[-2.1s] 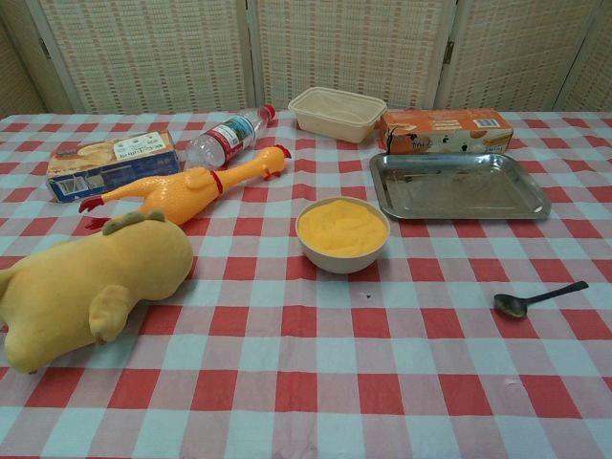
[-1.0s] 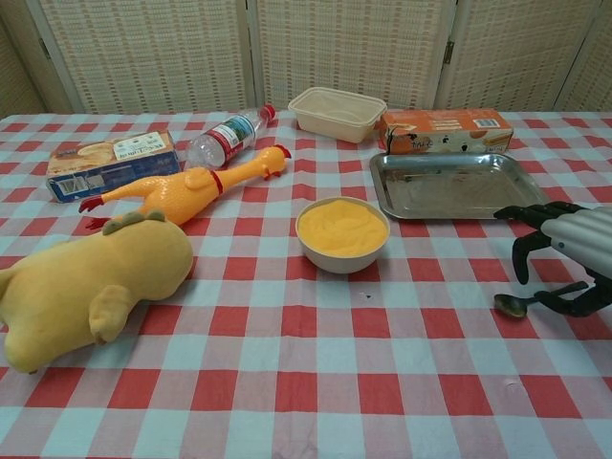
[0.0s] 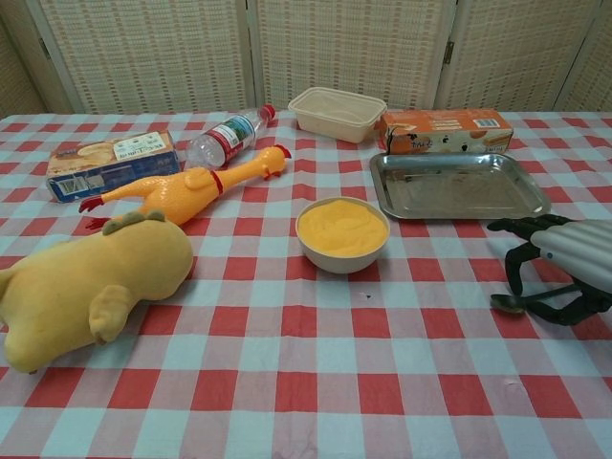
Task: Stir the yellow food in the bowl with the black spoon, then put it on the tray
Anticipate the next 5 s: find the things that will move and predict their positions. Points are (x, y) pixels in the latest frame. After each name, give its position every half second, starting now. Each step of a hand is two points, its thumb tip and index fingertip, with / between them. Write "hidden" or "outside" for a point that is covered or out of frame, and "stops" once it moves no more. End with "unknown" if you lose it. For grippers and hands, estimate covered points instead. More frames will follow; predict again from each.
black spoon: (535, 298) (535, 300) (522, 267) (448, 214) (369, 209) (361, 219) (360, 219) (360, 218) (360, 218) (360, 217) (361, 207)
right robot hand: (527, 304)/(517, 295) (526, 306)/(520, 298) (511, 273)/(506, 264) (437, 217)/(434, 209) (363, 209)/(354, 195) (376, 214)/(361, 194) (402, 211)/(394, 201) (401, 208)/(396, 202) stops

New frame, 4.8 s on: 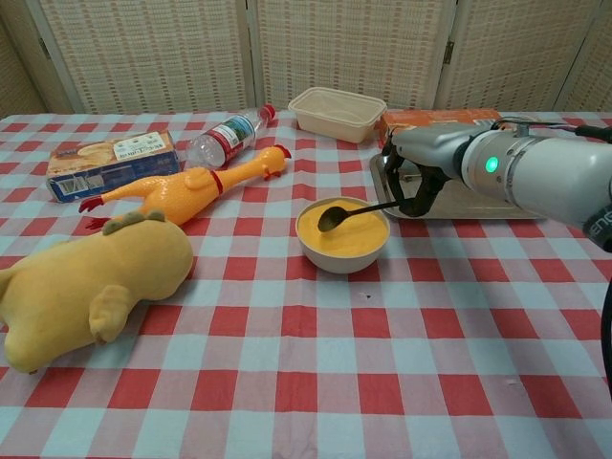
black spoon: (362, 210) (359, 203) (361, 192) (367, 197) (365, 209) (368, 199) (359, 201) (367, 211) (383, 219) (382, 218) (377, 205)
right robot hand: (401, 208)/(400, 200) (401, 208)/(402, 200) (404, 196)/(406, 188) (408, 193)/(409, 185) (408, 205)/(408, 197) (412, 195)/(413, 187) (402, 197)/(403, 191) (411, 206)/(412, 199) (429, 214)/(430, 206) (428, 214)/(428, 206) (423, 202)/(424, 195)

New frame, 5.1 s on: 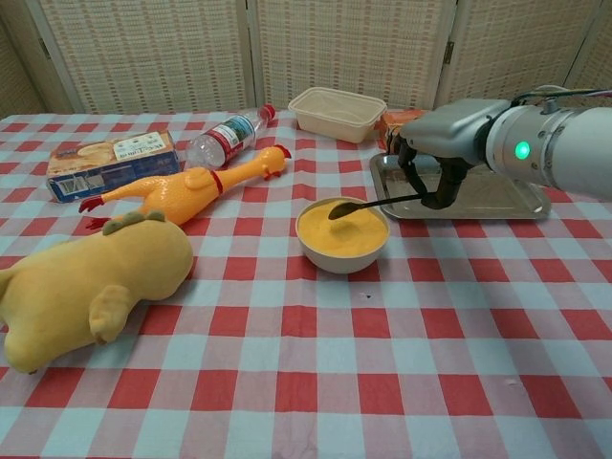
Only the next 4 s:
black spoon: (377, 203) (387, 225) (381, 217) (377, 203) (370, 207) (376, 195) (412, 174) (442, 198) (448, 209)
right robot hand: (423, 201)/(424, 193) (433, 223)/(434, 216) (425, 215)/(425, 208) (421, 205)/(421, 198) (414, 206)/(415, 199) (421, 197)/(422, 189) (453, 179)/(455, 172) (477, 180)/(459, 143) outside

